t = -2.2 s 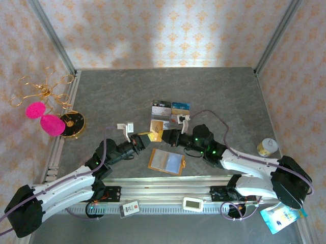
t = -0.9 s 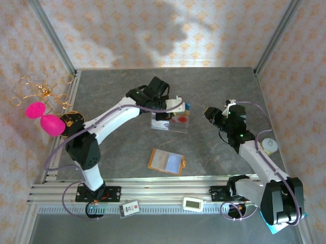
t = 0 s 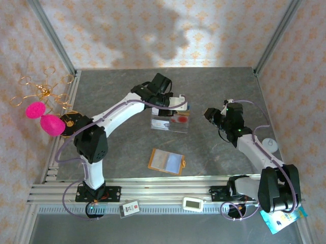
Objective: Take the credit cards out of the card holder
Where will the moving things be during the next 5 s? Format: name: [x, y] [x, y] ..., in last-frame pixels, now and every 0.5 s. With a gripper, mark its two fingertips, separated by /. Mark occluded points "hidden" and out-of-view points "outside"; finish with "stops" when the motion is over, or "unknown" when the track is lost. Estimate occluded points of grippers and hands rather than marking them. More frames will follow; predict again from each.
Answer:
gold credit card: hidden hidden [183, 98] [183, 98] [183, 98] [180, 107] [179, 107] [181, 109] [181, 109] stops
robot's left gripper: [178, 110]/[178, 110] [179, 109]/[179, 109] [178, 103]/[178, 103] [177, 100]/[177, 100] [177, 99]/[177, 99] [175, 106]/[175, 106] [174, 110]/[174, 110] [178, 111]/[178, 111] stops
robot's right gripper: [207, 112]/[211, 115] [203, 111]/[207, 113] [202, 109]/[206, 112] [196, 111]/[200, 112] [197, 112]/[201, 113] [200, 115]/[204, 116] stops

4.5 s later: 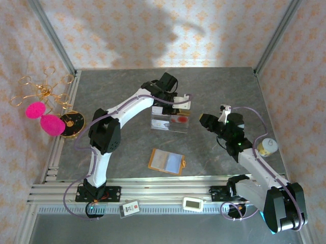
robot's left gripper: [179, 110]/[179, 110] [179, 111]/[179, 111] [179, 111]/[179, 111] [179, 111]/[179, 111] [181, 104]/[181, 109] [178, 91]/[181, 97] [160, 120]/[165, 123] [143, 134]/[148, 135] [138, 135]/[143, 136] [144, 145]/[144, 145] [152, 155]/[152, 155]
robot's right gripper: [201, 116]/[206, 118] [201, 116]/[206, 117] [201, 116]/[206, 118] [201, 116]/[205, 118] [200, 116]/[205, 118] [189, 123]/[194, 124] [172, 147]/[177, 146] [155, 161]/[161, 158] [157, 159]/[162, 156] [162, 158]/[162, 158] [157, 155]/[159, 154]

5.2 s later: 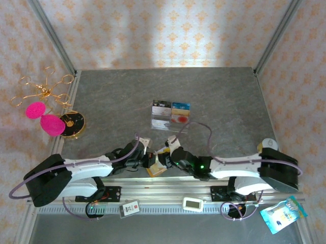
gold credit card: [155, 166] [155, 166] [156, 165] [157, 163] [158, 161] [158, 160] [159, 160] [161, 160] stops
robot's left gripper: [156, 158]/[156, 158] [173, 162]/[173, 162] [160, 154]/[160, 154] [148, 158]/[148, 158] [155, 143]/[155, 143] [153, 160]/[153, 160] [153, 159]/[153, 159] [152, 158]/[152, 158] [154, 153]/[154, 153] [159, 160]/[159, 160] [159, 159]/[159, 159]
robot's right gripper: [159, 153]/[164, 150] [174, 149]/[179, 148] [167, 155]/[169, 154] [166, 156]/[167, 156] [167, 155]/[170, 154] [161, 156]/[164, 156] [161, 156]/[163, 156] [166, 158]/[166, 158] [168, 158]/[168, 158] [165, 157]/[169, 158] [164, 156]/[168, 156]

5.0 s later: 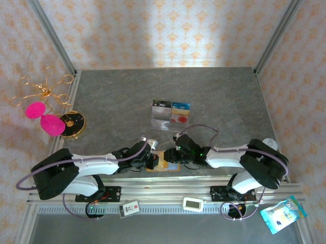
gold credit card: [163, 160] [164, 160] [172, 157] [174, 141] [172, 127] [167, 121] [161, 124] [161, 123] [176, 112] [181, 109] [180, 110]
robot's left gripper: [159, 159]/[159, 159] [158, 160]/[158, 160] [159, 160]/[159, 160] [157, 138]/[161, 139] [154, 127]/[157, 127] [153, 125]/[155, 126] [156, 126]/[156, 126] [156, 125]/[156, 125] [172, 107]/[172, 107] [175, 112]/[175, 112] [178, 111]/[178, 111]
robot's right gripper: [164, 156]/[168, 156] [164, 157]/[168, 157] [173, 154]/[173, 154] [177, 139]/[177, 139] [176, 125]/[176, 125] [170, 120]/[170, 120] [164, 122]/[164, 122] [164, 124]/[166, 124] [194, 118]/[196, 118] [209, 116]/[211, 117] [206, 117]/[209, 119]

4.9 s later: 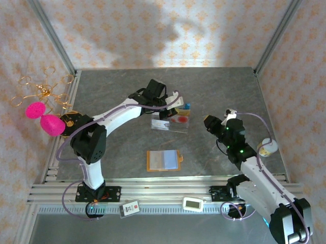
robot's left gripper: [178, 111]/[178, 111] [179, 110]/[179, 110] [179, 110]/[179, 110] [180, 111]/[180, 112] [179, 107]/[180, 111] [168, 105]/[171, 110] [145, 123]/[148, 124] [139, 133]/[142, 132] [148, 152]/[148, 152] [163, 156]/[163, 156] [171, 155]/[171, 155]
robot's right gripper: [206, 117]/[208, 118] [206, 117]/[208, 119] [206, 116]/[208, 118] [204, 115]/[206, 116] [202, 115]/[206, 117] [174, 135]/[179, 135] [154, 157]/[159, 154] [156, 157]/[157, 156] [158, 154]/[158, 154] [163, 149]/[168, 148] [175, 144]/[180, 144]

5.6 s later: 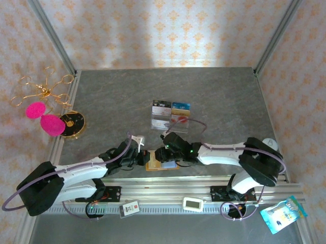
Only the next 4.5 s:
gold credit card: [155, 160] [155, 160] [155, 160] [156, 159] [156, 159] [157, 159] [157, 159] [158, 159] [159, 158] [162, 157]
robot's left gripper: [150, 155]/[150, 155] [150, 157]/[150, 157] [150, 157]/[150, 157] [150, 157]/[150, 157] [151, 157]/[151, 157] [151, 156]/[151, 156] [152, 154]/[153, 154] [154, 159]/[156, 160] [157, 158]/[158, 158] [159, 158]/[159, 158]
robot's right gripper: [156, 155]/[159, 154] [159, 156]/[161, 156] [161, 156]/[161, 156] [162, 155]/[164, 155] [161, 154]/[162, 154] [163, 153]/[163, 153] [160, 153]/[163, 154] [165, 151]/[169, 150] [166, 151]/[170, 150] [162, 155]/[166, 155]

